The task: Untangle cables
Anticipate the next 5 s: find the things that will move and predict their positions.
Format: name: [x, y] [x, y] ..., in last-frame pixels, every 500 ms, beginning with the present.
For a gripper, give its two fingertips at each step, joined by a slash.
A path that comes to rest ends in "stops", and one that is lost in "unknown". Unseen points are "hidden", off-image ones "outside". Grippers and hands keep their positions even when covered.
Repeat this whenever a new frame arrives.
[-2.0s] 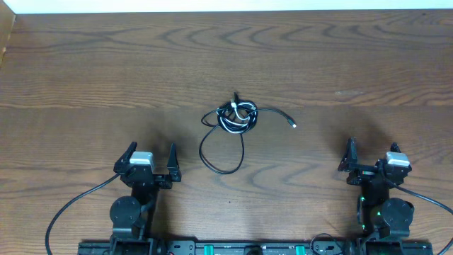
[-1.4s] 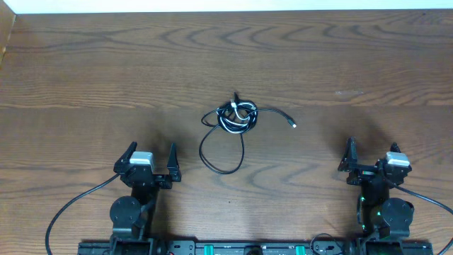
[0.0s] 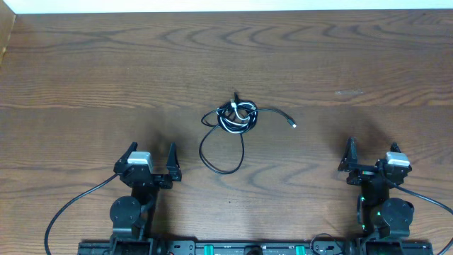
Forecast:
black cable: [236, 126] [236, 126] [236, 126] [236, 126] [236, 126] [236, 126] [236, 126] [236, 125] [236, 121] [237, 117] [244, 118]
white cable: [237, 117] [237, 117] [237, 117] [237, 117] [237, 117] [238, 117] [238, 117] [239, 116] [239, 113] [239, 110] [245, 112]
robot's left gripper: [138, 144]/[174, 146] [140, 144]/[175, 146] [140, 134]/[176, 135] [144, 114]/[180, 117] [173, 99]/[210, 106] [199, 110]/[232, 112] [197, 110]/[222, 101] [208, 124]/[228, 119] [222, 119]/[227, 118] [216, 117]/[217, 117] [235, 106]/[237, 106]

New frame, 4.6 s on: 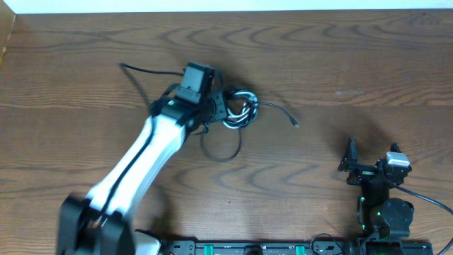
black cable: [237, 116] [245, 119] [253, 122] [271, 131] [287, 140] [290, 144] [265, 124] [251, 112] [271, 135] [275, 145] [276, 146]
white cable: [239, 109] [246, 112] [253, 115] [272, 125] [289, 135] [292, 143] [269, 120] [250, 110] [270, 134] [275, 145] [275, 145]
robot's left gripper: [220, 107]/[221, 107] [236, 106]/[237, 107] [236, 107]/[237, 107] [264, 116]/[266, 116] [276, 120]/[277, 121] [290, 135]/[292, 136] [207, 98]/[209, 98] [233, 104]/[235, 104] [254, 119]/[255, 120] [259, 133]/[260, 134] [258, 126]/[259, 127]
robot's right gripper: [351, 140]/[390, 145] [351, 140]/[390, 145] [329, 145]/[339, 143] [326, 149]/[326, 145] [312, 153]/[311, 148] [301, 152]/[301, 152] [309, 155]/[309, 155] [296, 152]/[296, 151] [298, 153]/[298, 149] [298, 147]/[301, 144] [294, 147]/[294, 147]

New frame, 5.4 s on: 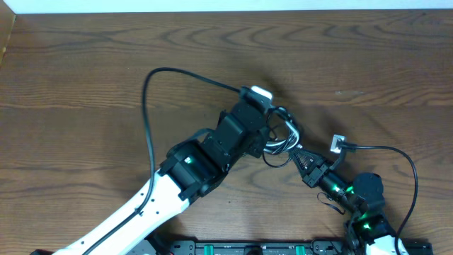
black cable: [280, 135] [277, 117] [278, 125] [280, 132] [291, 144] [296, 144] [290, 135] [262, 138] [240, 140] [240, 136] [240, 131]
white cable: [281, 134] [278, 115] [279, 122] [279, 129] [294, 137] [301, 138] [297, 135] [268, 141] [246, 143] [248, 135] [246, 132]
robot's left gripper: [260, 115]/[262, 116] [251, 106]/[253, 105] [244, 104]/[245, 103] [252, 114]/[254, 115] [284, 134]/[285, 135] [313, 152]/[313, 153] [281, 121]/[282, 122] [257, 101]/[257, 102] [245, 103]/[246, 103] [220, 121]/[241, 114] [208, 135]/[229, 126]
robot's right gripper: [291, 150]/[291, 150] [285, 153]/[290, 154] [287, 152]/[288, 146] [294, 143]/[294, 141] [295, 141]/[296, 141] [298, 137]/[300, 138] [305, 140]/[308, 142] [310, 144]/[316, 148] [300, 145]/[306, 149] [299, 147]/[306, 151] [298, 153]/[306, 159]

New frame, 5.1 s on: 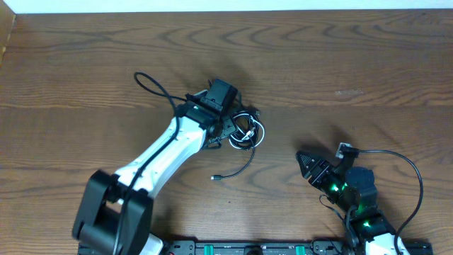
black cable: [240, 130] [240, 129] [250, 129] [270, 125] [288, 125] [304, 122] [308, 123] [282, 117] [273, 117] [265, 117] [260, 117]
white cable: [246, 132] [246, 132] [254, 136] [272, 134] [290, 135] [304, 132] [313, 139] [285, 141] [276, 133] [268, 125] [263, 122]
robot's left gripper: [209, 136]/[229, 126] [227, 132]/[229, 131] [246, 126]/[247, 125] [265, 118]/[266, 118] [296, 122]/[297, 122] [299, 127]/[299, 128] [270, 98]/[270, 99] [244, 87]/[246, 87] [205, 116]/[228, 105] [215, 121]/[238, 110] [214, 123]/[238, 112]
robot's right gripper: [298, 153]/[306, 159] [298, 157]/[306, 162] [289, 155]/[300, 159] [288, 133]/[302, 137] [287, 130]/[299, 137] [312, 138]/[317, 141] [337, 146]/[342, 150] [314, 146]/[320, 148] [294, 136]/[302, 137] [277, 123]/[289, 122] [266, 120]/[274, 118]

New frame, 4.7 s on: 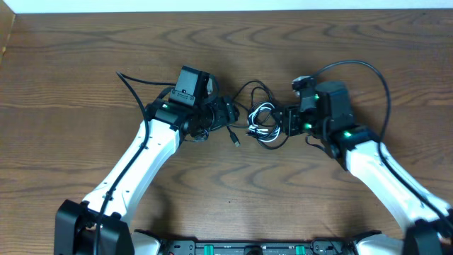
black cable: [260, 117] [260, 117] [259, 117] [259, 119] [265, 128] [270, 137] [273, 143] [273, 143] [273, 143] [264, 143] [254, 143]
white cable: [263, 122] [263, 122] [261, 123] [259, 125] [265, 137] [271, 148] [274, 154] [274, 154] [273, 154] [265, 155] [256, 154]
robot's left gripper: [215, 123]/[239, 113] [214, 123]/[238, 112] [212, 124]/[241, 111] [212, 124]/[241, 111] [212, 123]/[241, 110] [212, 121]/[241, 109] [213, 118]/[242, 105] [210, 128]/[239, 120] [211, 134]/[238, 129] [211, 133]/[239, 129] [216, 136]/[237, 131]
robot's right gripper: [272, 112]/[283, 110] [268, 122]/[275, 120] [275, 115]/[287, 113] [272, 122]/[272, 122] [274, 115]/[274, 115] [280, 139]/[280, 139] [293, 164]/[307, 166] [292, 155]/[310, 162] [277, 163]/[284, 168] [274, 161]/[274, 161] [264, 158]/[264, 158]

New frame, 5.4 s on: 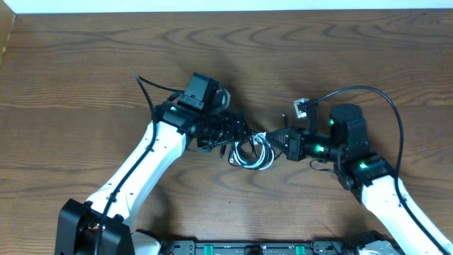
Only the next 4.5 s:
black cable: [252, 147] [255, 155] [256, 156] [258, 157] [262, 159] [263, 157] [272, 158] [276, 167] [270, 158] [273, 149]
white cable: [253, 152] [257, 164] [258, 165] [260, 166] [263, 169] [262, 166] [271, 164] [272, 171] [264, 161] [270, 145]
robot's left gripper: [229, 139]/[252, 134] [228, 136]/[247, 132] [231, 155]/[257, 141] [231, 169]/[260, 162] [241, 177]/[251, 173] [242, 161]/[244, 160] [257, 159]/[259, 159] [263, 160]/[264, 161] [273, 137]/[274, 138] [268, 131]/[268, 132]
robot's right gripper: [267, 137]/[267, 137] [281, 157]/[281, 157] [288, 159]/[308, 162] [292, 158]/[320, 164] [293, 158]/[322, 165] [291, 158]/[321, 165] [289, 153]/[316, 159] [275, 141]/[296, 145] [279, 154]/[287, 155] [309, 155]/[320, 161]

